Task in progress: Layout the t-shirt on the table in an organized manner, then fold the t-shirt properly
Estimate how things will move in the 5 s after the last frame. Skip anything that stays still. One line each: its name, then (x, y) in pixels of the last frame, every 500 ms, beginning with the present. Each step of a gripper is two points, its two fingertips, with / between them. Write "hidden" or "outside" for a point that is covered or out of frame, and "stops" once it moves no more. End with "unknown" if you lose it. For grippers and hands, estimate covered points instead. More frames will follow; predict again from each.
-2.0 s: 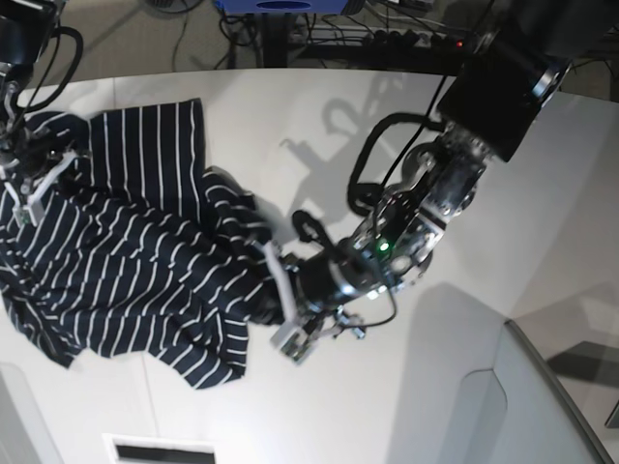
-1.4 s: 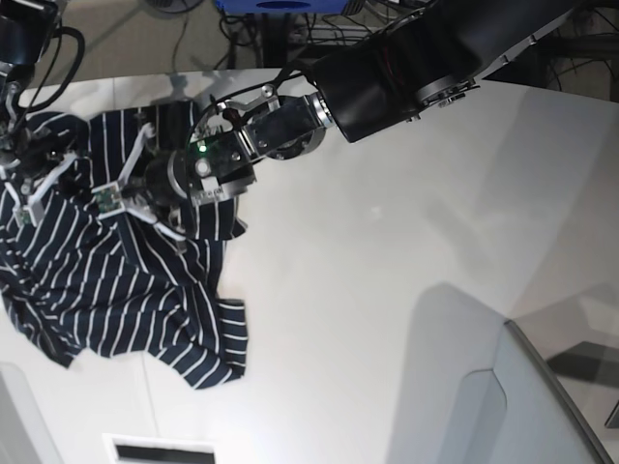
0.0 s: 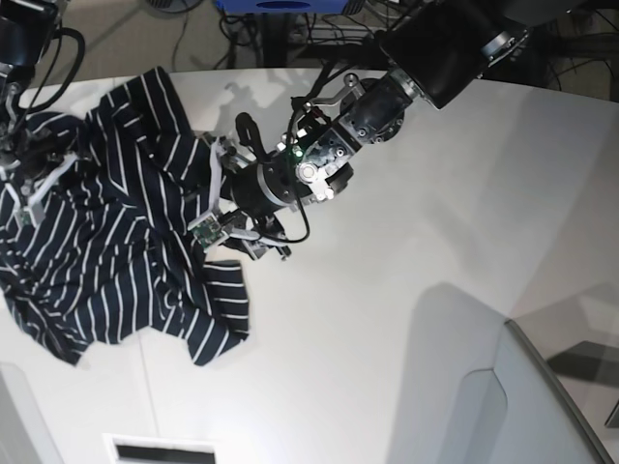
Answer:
navy white-striped t-shirt: (116, 230) (116, 230) (116, 230) (116, 230) (116, 230) (116, 230) (116, 230) (125, 233) (152, 240) (175, 241) (189, 238)
robot's left gripper: (221, 237)/(194, 200) (236, 240)/(223, 198) (252, 256)/(254, 213) (260, 241)/(264, 199) (242, 231)/(245, 190) (222, 209)/(223, 168) (227, 188)/(227, 176) (257, 195)/(257, 193) (363, 300)/(363, 298) (411, 203)/(411, 201) (459, 162)/(459, 160)
robot's right gripper: (78, 182)/(78, 182) (78, 181)/(78, 181) (80, 182)/(79, 182) (80, 183)/(80, 183) (84, 185)/(83, 185) (84, 185)/(84, 185) (84, 185)/(84, 185) (84, 185)/(84, 185) (98, 192)/(97, 192) stops

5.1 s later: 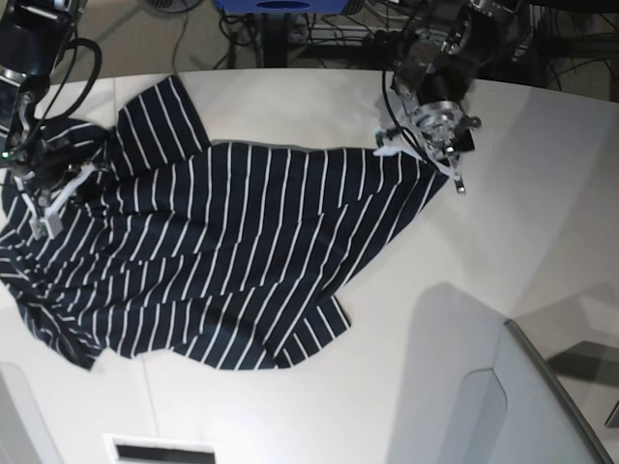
navy white-striped t-shirt: (192, 237) (192, 232) (192, 230) (192, 230) (192, 230) (192, 230) (192, 230) (192, 230) (192, 230) (192, 226) (192, 223)
robot's left gripper: (450, 147)/(450, 145) (466, 172)/(457, 152) (513, 187)/(475, 154) (527, 162)/(488, 149) (510, 151)/(496, 148) (508, 152)/(495, 148) (509, 152)/(495, 148) (510, 152)/(496, 148) (510, 151)/(497, 147) (503, 140)/(468, 132) (493, 116)/(454, 117)
robot's right gripper: (96, 192)/(95, 192) (70, 180)/(69, 180) (56, 189)/(18, 188) (31, 137)/(9, 119) (46, 141)/(25, 121) (61, 134)/(39, 116) (66, 121)/(40, 104) (106, 121)/(79, 106) (101, 115)/(91, 110) (85, 100)/(84, 100) (83, 99)/(82, 99)

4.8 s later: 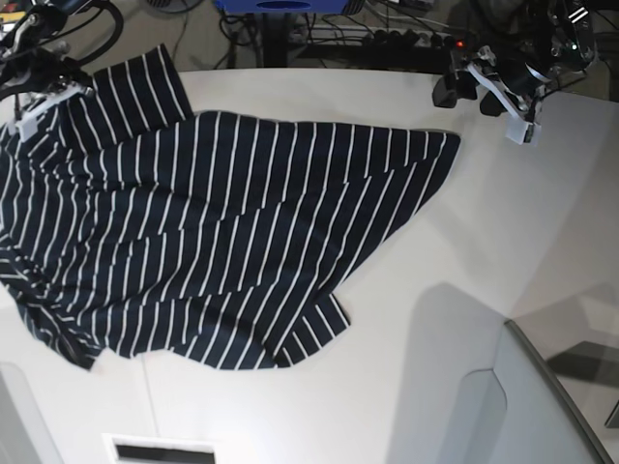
navy white-striped t-shirt: (192, 223) (192, 223) (192, 223) (192, 225) (193, 241) (195, 261) (196, 280) (194, 324) (194, 372) (226, 397) (255, 403)
robot's left gripper: (479, 111)/(438, 103) (481, 122)/(445, 127) (453, 146)/(430, 152) (434, 157)/(433, 157) (430, 210)/(429, 209) (438, 197)/(437, 197) (465, 273)/(464, 272) (493, 380)/(492, 379) (517, 448)/(516, 447) outside outside
robot's right gripper: (85, 99)/(85, 98) (78, 99)/(77, 99) (78, 99)/(77, 99) (68, 100)/(68, 100) (4, 191)/(3, 191) outside outside outside outside outside outside

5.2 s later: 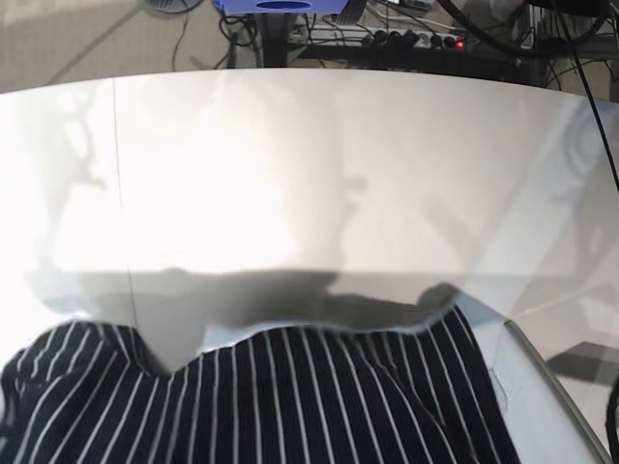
navy white-striped t-shirt: (266, 406) (310, 390) (339, 348) (356, 337) (374, 319) (377, 310) (379, 302) (383, 277) (383, 249) (379, 246) (352, 222)
robot's left gripper: outside outside (502, 433)/(501, 432) (542, 243)/(542, 243) (523, 143)/(522, 142) (518, 133)/(518, 132) (517, 126)/(516, 125) (491, 36)/(490, 35) (521, 21)/(520, 20) (553, 46)/(552, 45) (561, 81)/(560, 81)
robot's right gripper: outside outside (76, 404)/(75, 404) (224, 364)/(223, 364) (249, 347)/(249, 347) (195, 298)/(195, 297) (215, 305)/(215, 305) (270, 358)/(270, 358) (276, 328)/(276, 328) (234, 294)/(234, 294) (181, 262)/(181, 262)

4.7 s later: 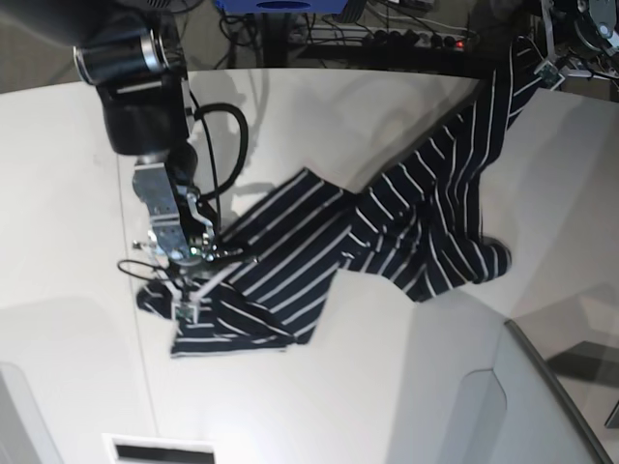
navy white-striped t-shirt: (353, 228) (351, 218) (351, 218) (350, 218) (342, 218) (323, 210) (311, 192) (306, 185) stops
robot's left gripper: (560, 53)/(559, 52) (566, 98)/(566, 98) (565, 96)/(564, 96) (562, 85)/(562, 84) (564, 94)/(563, 93) (567, 116)/(567, 115) (562, 119)/(561, 118) (550, 114)/(549, 114) stops
robot's right gripper: (206, 274)/(206, 274) (189, 301)/(188, 301) (265, 274)/(235, 284) (245, 269)/(239, 270) (236, 283)/(235, 284) (213, 197)/(212, 198) (129, 151)/(128, 151) (157, 159)/(126, 160) (163, 212)/(137, 209) (189, 194)/(162, 195) (177, 191)/(175, 191)

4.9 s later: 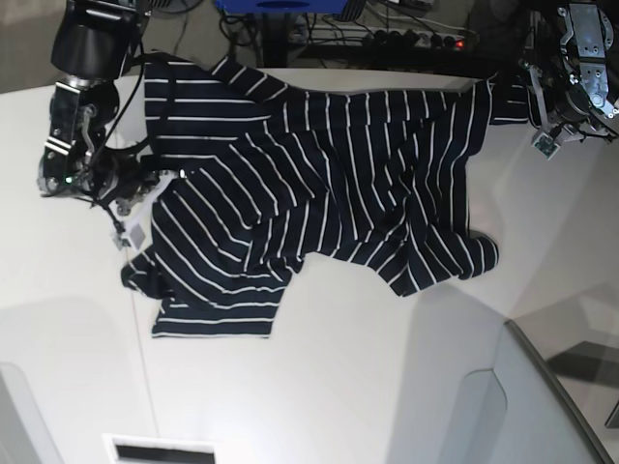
navy white-striped t-shirt: (306, 184) (296, 186) (286, 189) (281, 186) (289, 211) (294, 292) (276, 363) (282, 393) (284, 413) (201, 432) (189, 412)
robot's left gripper: (548, 114)/(547, 114) (549, 135)/(548, 134) (548, 162)/(547, 161) (522, 118)/(521, 117) (565, 210)/(564, 209) (582, 326)/(582, 325) (581, 445)/(581, 444) outside outside outside (491, 455)/(491, 454)
robot's right gripper: (177, 193)/(173, 194) (124, 192)/(123, 192) (120, 138)/(119, 139) (130, 103)/(129, 103) (100, 203)/(98, 203) (60, 365)/(59, 365) outside outside outside outside (62, 455)/(61, 455)

